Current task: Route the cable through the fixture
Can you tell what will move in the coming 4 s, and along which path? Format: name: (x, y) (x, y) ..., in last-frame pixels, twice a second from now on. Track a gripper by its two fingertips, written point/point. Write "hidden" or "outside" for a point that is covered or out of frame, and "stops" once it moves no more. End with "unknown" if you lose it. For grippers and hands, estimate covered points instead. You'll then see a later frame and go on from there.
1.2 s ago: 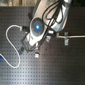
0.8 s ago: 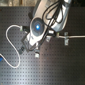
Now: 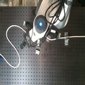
white cable: (33, 35) (33, 36) (33, 37) (33, 37) (33, 37) (33, 37) (33, 37) stops
robot's right gripper: (44, 31)/(44, 31) (50, 33)/(51, 32) (53, 33)/(54, 32) (51, 32)/(52, 31) (51, 32)/(51, 31) (51, 32)/(51, 31) (48, 32)/(48, 31) (46, 34)/(47, 33) (47, 35)/(47, 34)

